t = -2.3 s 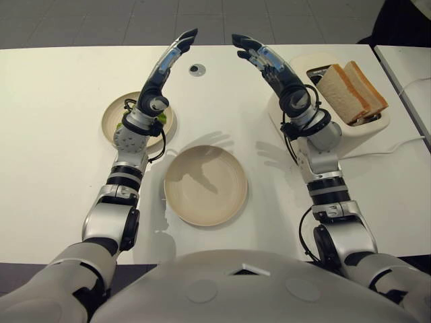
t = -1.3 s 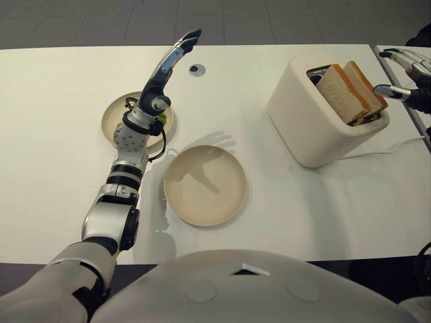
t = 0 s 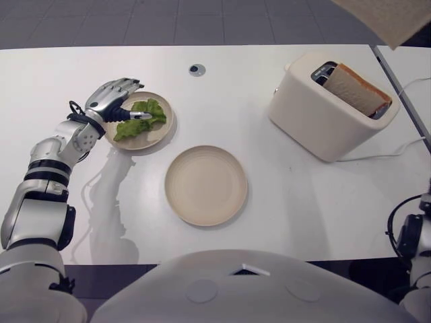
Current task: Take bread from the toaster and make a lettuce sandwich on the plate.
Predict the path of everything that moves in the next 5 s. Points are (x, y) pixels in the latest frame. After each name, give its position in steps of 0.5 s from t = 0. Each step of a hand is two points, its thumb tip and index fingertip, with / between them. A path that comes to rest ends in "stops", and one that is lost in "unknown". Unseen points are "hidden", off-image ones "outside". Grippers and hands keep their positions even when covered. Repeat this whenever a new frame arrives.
white bread slice: (385, 8) (325, 68) (265, 129) (218, 177) (218, 177) (216, 182) (217, 184) stops
green lettuce leaf: (141, 119) (160, 128) (180, 137) (197, 151) (202, 186) (200, 196) (199, 197) (199, 197) (195, 196) (203, 180) (215, 180)
round beige plate: (205, 185) (210, 183) (215, 182) (218, 180) (218, 181) (217, 186) stops
left robot hand: (151, 116)/(143, 86) (163, 125)/(160, 102) (175, 135)/(178, 119) (188, 147)/(197, 134) (204, 171)/(224, 146) (207, 175)/(217, 164) (214, 175)/(227, 154) (210, 192)/(232, 165) (208, 186)/(219, 176) (214, 168)/(222, 163) (226, 170)/(236, 162)
right robot hand: outside outside outside (262, 111)/(227, 80) (306, 92)/(250, 49) (351, 74)/(307, 11) (360, 70)/(321, 3) (352, 81)/(314, 16) (347, 89)/(307, 26) (340, 95)/(299, 32) (334, 100)/(297, 40)

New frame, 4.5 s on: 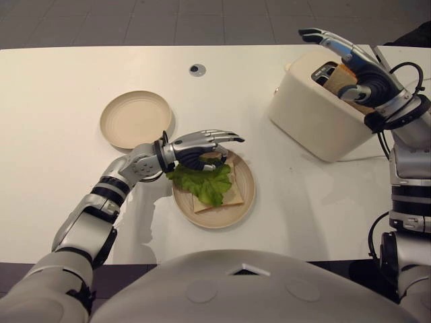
white bread slice: (216, 186) (217, 186) (217, 186) (217, 186) (217, 187) (217, 187) (217, 187) (217, 180) (218, 170) (219, 161) (221, 134)
white bread slice: (355, 94) (355, 94) (355, 94) (353, 88) (316, 111) (272, 142) (227, 172) (218, 168) (217, 156) (217, 143) (221, 118)
green lettuce leaf: (203, 180) (215, 180) (216, 180) (216, 180) (216, 181) (217, 182) (217, 183) (217, 174) (217, 162) (217, 151) (219, 125)
round beige plate: (214, 187) (214, 187) (214, 187) (214, 187) (214, 187) (214, 187) (214, 188) (215, 180) (216, 170) (218, 160) (221, 132)
left robot hand: (214, 168)/(222, 163) (226, 170)/(236, 162) (223, 173)/(249, 137) (219, 170)/(243, 133) (205, 179)/(240, 145) (188, 191)/(237, 162) (172, 203)/(234, 178) (181, 191)/(231, 170) (197, 173)/(230, 155) (213, 155)/(228, 141) (209, 146)/(218, 132)
right robot hand: (340, 95)/(299, 32) (334, 100)/(297, 40) (357, 67)/(358, 11) (353, 90)/(362, 61) (319, 114)/(324, 92) (277, 137)/(275, 118) (235, 160)/(227, 144) (234, 146)/(221, 127) (242, 123)/(226, 100) (251, 100)/(231, 72) (244, 111)/(232, 91)

